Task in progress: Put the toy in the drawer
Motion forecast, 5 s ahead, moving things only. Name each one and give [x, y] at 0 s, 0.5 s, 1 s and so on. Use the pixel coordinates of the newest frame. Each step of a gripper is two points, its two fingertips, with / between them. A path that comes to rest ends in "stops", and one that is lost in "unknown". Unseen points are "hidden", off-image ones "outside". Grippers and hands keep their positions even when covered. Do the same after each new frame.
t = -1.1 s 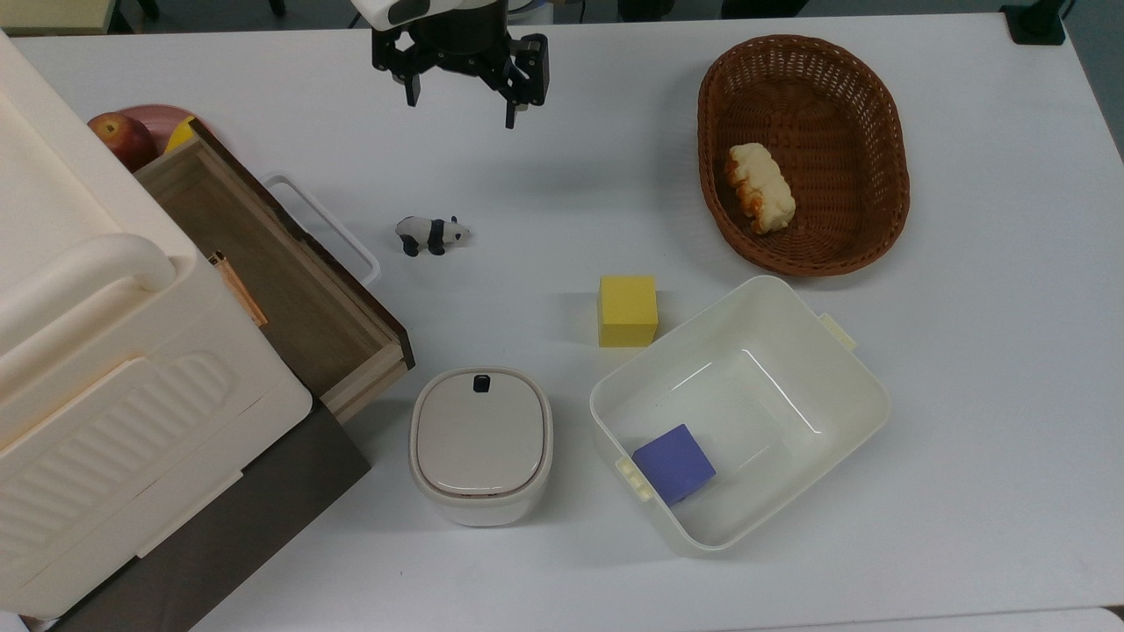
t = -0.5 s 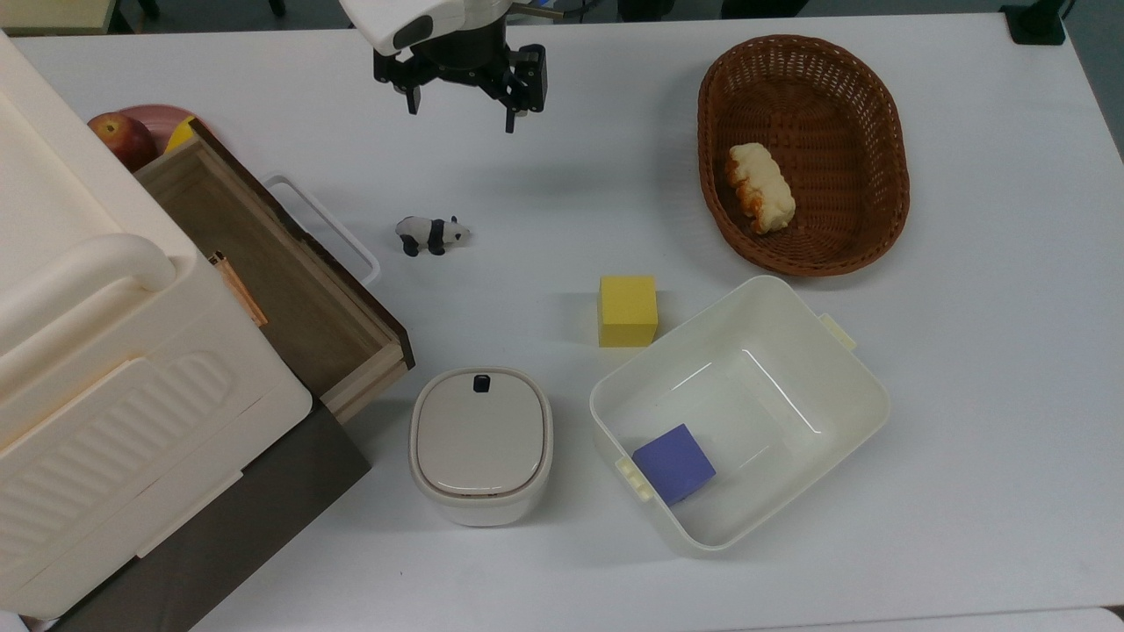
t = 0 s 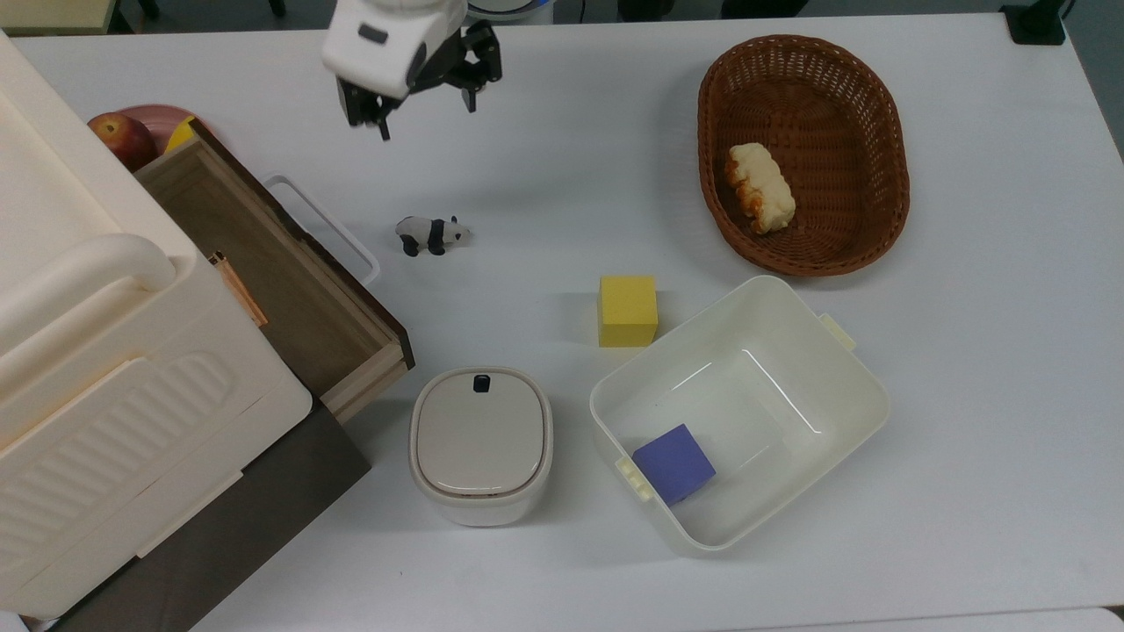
black and white toy panda: [430, 235] [430, 235] [430, 235] [426, 236] [416, 177] [343, 181] [262, 234] [284, 320] [279, 310] stops
gripper: [387, 133]/[467, 108] [396, 184]/[446, 136] [408, 260]/[441, 214] [421, 268]/[436, 243] [412, 194]/[430, 168] [313, 187]/[341, 164] [240, 259]/[278, 240] [233, 268]/[295, 242] [367, 172]/[452, 143] [421, 122]/[513, 132] unknown

